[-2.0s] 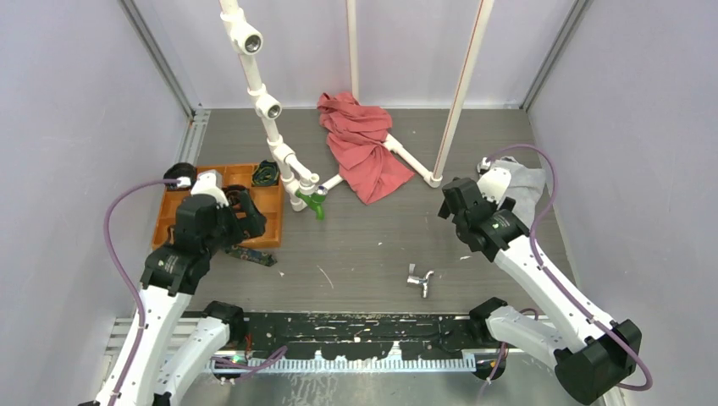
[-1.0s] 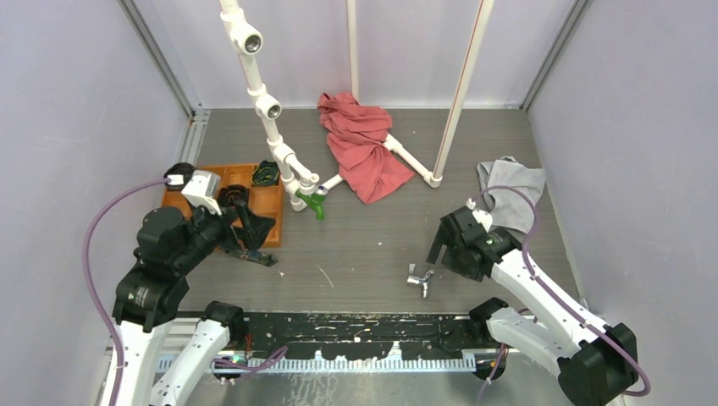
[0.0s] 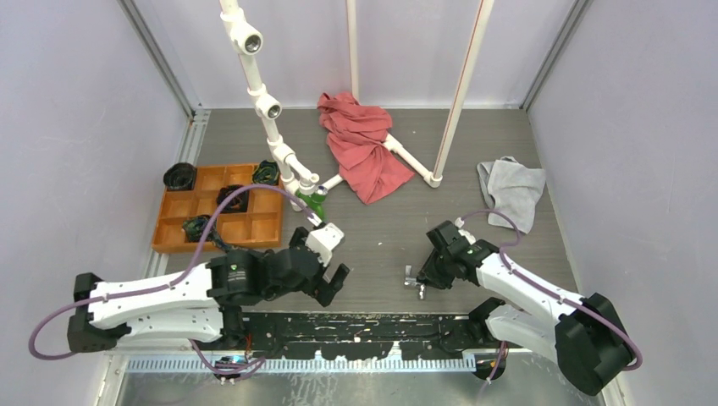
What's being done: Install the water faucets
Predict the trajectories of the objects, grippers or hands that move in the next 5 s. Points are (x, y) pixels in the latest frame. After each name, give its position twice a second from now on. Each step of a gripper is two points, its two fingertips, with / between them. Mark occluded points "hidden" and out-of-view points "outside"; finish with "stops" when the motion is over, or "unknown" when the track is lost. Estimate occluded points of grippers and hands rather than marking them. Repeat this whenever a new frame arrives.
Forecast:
chrome faucet: (416, 282) (411, 250) (396, 240) (392, 239) (389, 238) (376, 240) (365, 253) (361, 261) (363, 262) (364, 261) (367, 252)
robot's left gripper: (314, 257)/(342, 282) (341, 255)/(369, 280) (361, 243)/(391, 259) (377, 239)/(398, 243) (388, 240)/(395, 241) (359, 227)/(366, 230) (351, 257)/(354, 264) (355, 261)/(357, 268) (357, 264)/(359, 270) (359, 264)/(361, 270) (341, 235)/(355, 261)
robot's right gripper: (420, 278)/(427, 283) (413, 247)/(419, 251) (399, 233)/(403, 236) (395, 232)/(400, 235) (394, 233)/(398, 236) (386, 227)/(403, 224) (381, 263)/(383, 242) (363, 283)/(363, 264) (357, 279)/(356, 265) (357, 277)/(356, 270) (360, 264)/(362, 258)

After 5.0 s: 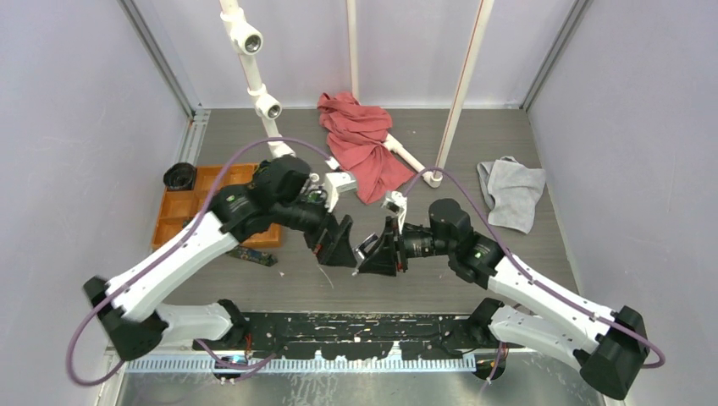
chrome faucet: (367, 253) (375, 221) (360, 230) (361, 229) (362, 228) (356, 237) (353, 241) (352, 243) stops
robot's left gripper: (344, 238)/(357, 263) (327, 224)/(340, 260) (348, 221)/(358, 260) (351, 230)/(357, 256) (352, 240)/(353, 244) (344, 247)/(345, 252) (343, 250)/(344, 256) stops
robot's right gripper: (359, 267)/(361, 261) (363, 230)/(366, 227) (349, 239)/(352, 235) (350, 237)/(353, 234) (350, 238)/(353, 234) (347, 249)/(351, 242) (345, 256)/(349, 250) (346, 257)/(348, 254) (344, 262)/(351, 249) (342, 249)/(348, 244) (343, 258)/(346, 254)

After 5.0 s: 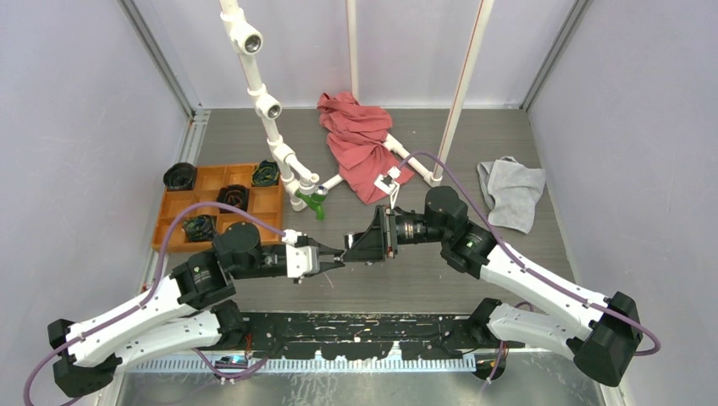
chrome faucet: (351, 248) (355, 246) (356, 246) (356, 246) (361, 241) (382, 217) (396, 200) (396, 203) (397, 206) (399, 207) (381, 205)
white pipe frame with green tap: (346, 112) (346, 112) (346, 112) (346, 112) (346, 112) (346, 112) (346, 112) (346, 112) (346, 112) (355, 113) (362, 117)
robot's left gripper: (345, 255)/(345, 261) (346, 253)/(346, 259) (347, 252)/(347, 259) (347, 252)/(348, 259) (347, 250)/(348, 259) (295, 167)/(326, 204) (223, 89)/(277, 97) (227, 65)/(271, 67) (263, 68)/(272, 69) (276, 69)/(286, 72) (295, 89)/(303, 94)
robot's right gripper: (343, 258)/(346, 253) (348, 256)/(350, 254) (347, 256)/(350, 253) (346, 256)/(348, 254) (346, 255)/(348, 253) (374, 222)/(380, 218) (385, 209)/(392, 205) (385, 212)/(392, 209) (387, 216)/(394, 212) (388, 217)/(395, 213) (374, 212)/(379, 201)

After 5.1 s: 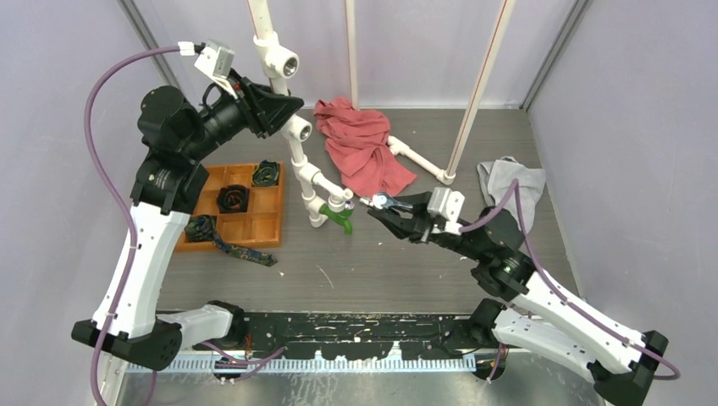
chrome faucet: (378, 204) (350, 176) (331, 156) (325, 159) (319, 173) (318, 175) (319, 167) (319, 163) stops
robot's left gripper: (294, 93)/(302, 98) (280, 110)/(304, 125) (260, 144)/(289, 165) (267, 166)/(296, 188) (279, 148)/(307, 171) (285, 146)/(312, 169) (292, 147)/(317, 168) (297, 150)/(320, 171) stops
robot's right gripper: (369, 207)/(373, 196) (347, 163)/(352, 151) (326, 156)/(329, 145) (328, 155)/(330, 145) (318, 168)/(319, 159) (318, 166)/(318, 160) (320, 152)/(320, 148) (319, 147)/(316, 144) stops

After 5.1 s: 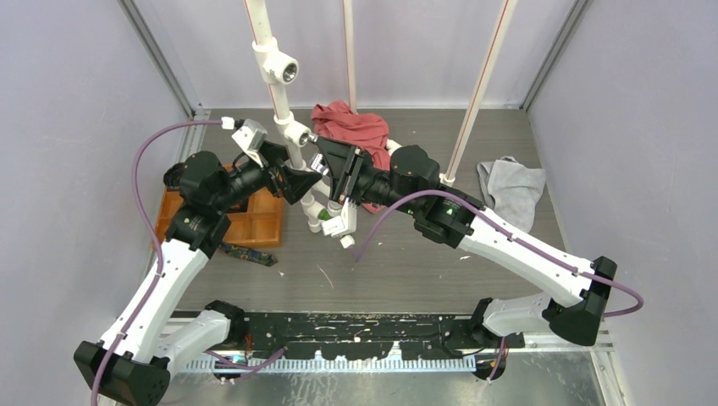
chrome faucet: (321, 159) (319, 162) (318, 161) (316, 160) (314, 160) (312, 160) (311, 160) (309, 159) stops
robot's left gripper: (298, 151)/(321, 173) (299, 151)/(322, 173) (300, 152)/(322, 173) (300, 152)/(322, 174) (302, 153)/(324, 174) (304, 155)/(325, 175) (307, 160)/(328, 180) (309, 157)/(330, 178) stops
robot's right gripper: (320, 145)/(316, 142) (319, 148)/(314, 145) (316, 147)/(312, 144) (316, 144)/(311, 141) (315, 144)/(310, 141) (312, 147)/(307, 144) (311, 147)/(306, 144) (310, 146)/(305, 143) (310, 145)/(304, 142) stops

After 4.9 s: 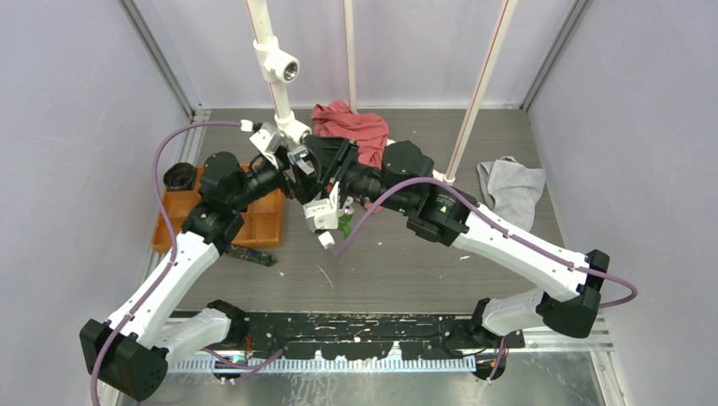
chrome faucet: (306, 157) (307, 154) (309, 152) (311, 149) (313, 146) (315, 144) (317, 141) (320, 138) (322, 133) (326, 130) (330, 129)
robot's right gripper: (305, 148)/(304, 140) (308, 145)/(308, 135) (311, 144)/(313, 134) (311, 144)/(314, 133) (311, 143)/(315, 132) (312, 142)/(316, 131) (311, 141)/(317, 130) (312, 140)/(319, 130) stops

